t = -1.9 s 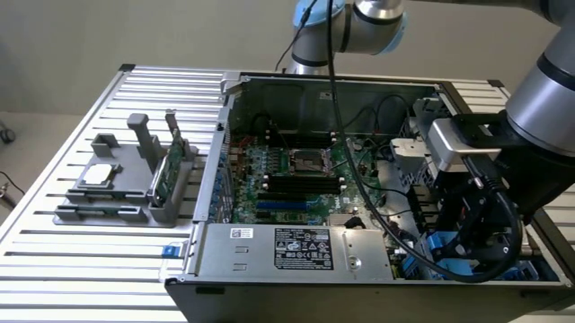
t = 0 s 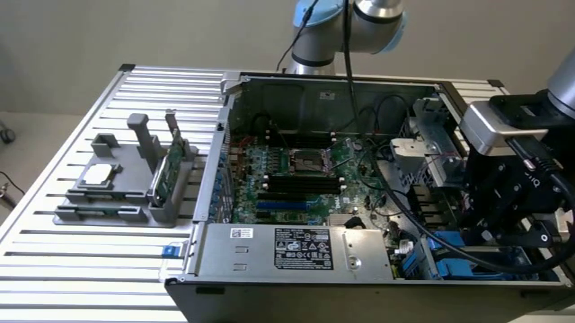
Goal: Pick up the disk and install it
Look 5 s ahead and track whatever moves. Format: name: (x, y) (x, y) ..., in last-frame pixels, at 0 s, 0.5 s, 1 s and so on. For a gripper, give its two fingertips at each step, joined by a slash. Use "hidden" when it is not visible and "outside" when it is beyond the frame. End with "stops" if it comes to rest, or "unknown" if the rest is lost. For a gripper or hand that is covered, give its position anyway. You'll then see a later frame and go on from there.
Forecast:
gripper: (468, 230)/(479, 251) (477, 239)/(478, 241) (478, 240)/(479, 241) (475, 244)/(475, 244) (474, 245)/(474, 245) (473, 246)/(473, 246) (473, 246)/(473, 247) (473, 245)/(474, 246) (483, 238)/(483, 238) (492, 230)/(492, 230) (492, 230)/(492, 230)

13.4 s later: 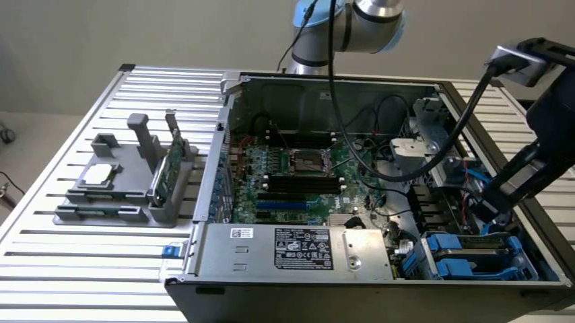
gripper: (486, 222)/(486, 222) (486, 221)/(486, 222) (486, 221)/(486, 221) (486, 221)/(486, 221) (486, 220)/(486, 220) (487, 220)/(486, 220) (487, 219)/(486, 219) (487, 219)/(487, 219) (488, 218)/(488, 218) (493, 214)/(492, 214) (499, 208)/(498, 208)

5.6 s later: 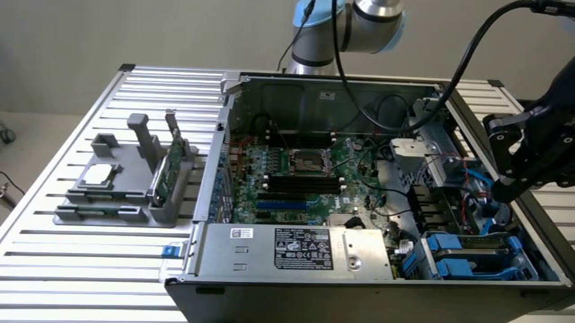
gripper: (504, 203)/(504, 203) (505, 203)/(504, 202) (508, 203)/(507, 202) (509, 203)/(509, 202) (510, 203)/(509, 203) (510, 203)/(509, 203) (511, 205)/(510, 204) (513, 208)/(512, 208) (516, 211)/(516, 211) (515, 214)/(514, 214) (511, 218)/(510, 218)

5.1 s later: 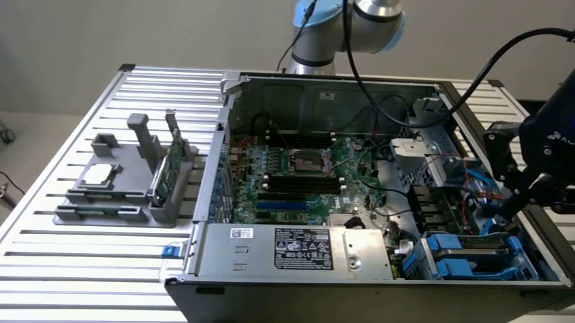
gripper: (510, 219)/(510, 218) (507, 222)/(507, 222) (510, 227)/(502, 221) (516, 232)/(498, 218) (519, 234)/(502, 220) (518, 237)/(501, 223) (521, 238)/(505, 224) (519, 238)/(503, 224) stops

